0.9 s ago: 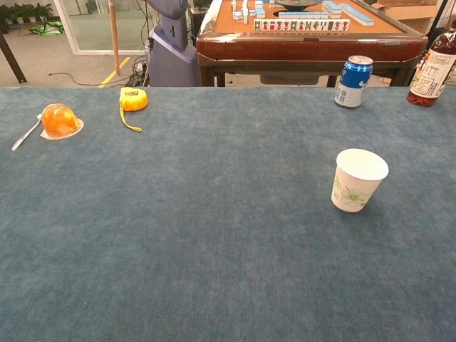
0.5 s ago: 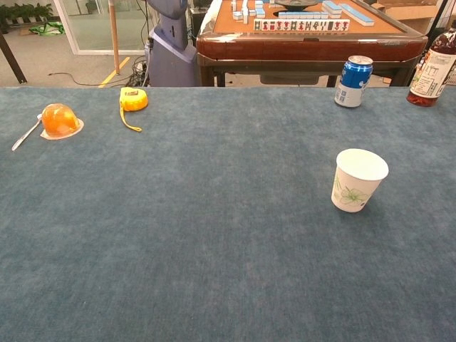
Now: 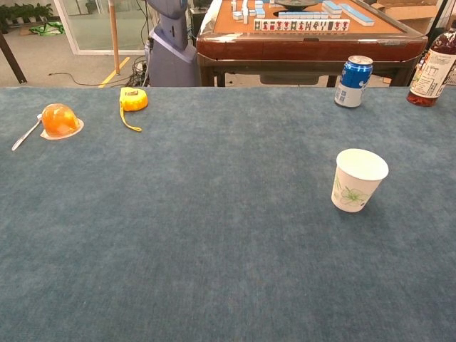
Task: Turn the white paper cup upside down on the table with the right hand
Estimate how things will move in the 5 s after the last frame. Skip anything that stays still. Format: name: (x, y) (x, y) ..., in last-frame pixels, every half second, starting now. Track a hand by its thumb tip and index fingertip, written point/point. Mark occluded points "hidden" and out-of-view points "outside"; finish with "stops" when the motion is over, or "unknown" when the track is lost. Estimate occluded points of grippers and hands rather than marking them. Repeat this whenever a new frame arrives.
white paper cup: (358, 180) (358, 180) (358, 180) (358, 180) (369, 179) (388, 184) (399, 190) stops
five-fingered robot hand: outside (429, 145)/(392, 101) (409, 166)/(373, 131) (396, 172)/(364, 151) (416, 179)/(386, 166) (444, 182)/(429, 168) (455, 175)/(455, 150) (453, 180)/(435, 144) (425, 192)/(401, 153) (398, 202)/(379, 165) (385, 206)/(368, 171)

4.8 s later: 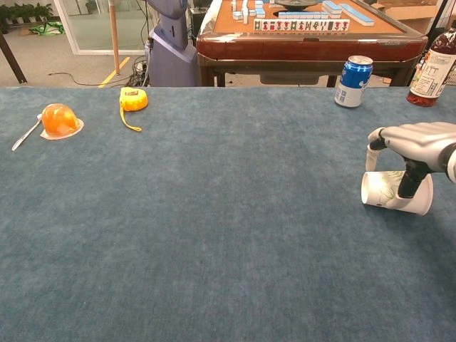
white paper cup: (398, 192) (399, 191) (399, 182) (397, 168) (399, 169) (397, 173) (397, 177) (398, 179) stops
five-fingered robot hand: (388, 206)/(370, 170) (380, 205)/(366, 172) (374, 195)/(363, 163) (375, 177)/(367, 142) (383, 172)/(379, 135) (382, 174)/(382, 139) (383, 178)/(384, 142) (391, 183)/(390, 144) (402, 177)/(399, 129) (410, 165)/(408, 110) outside

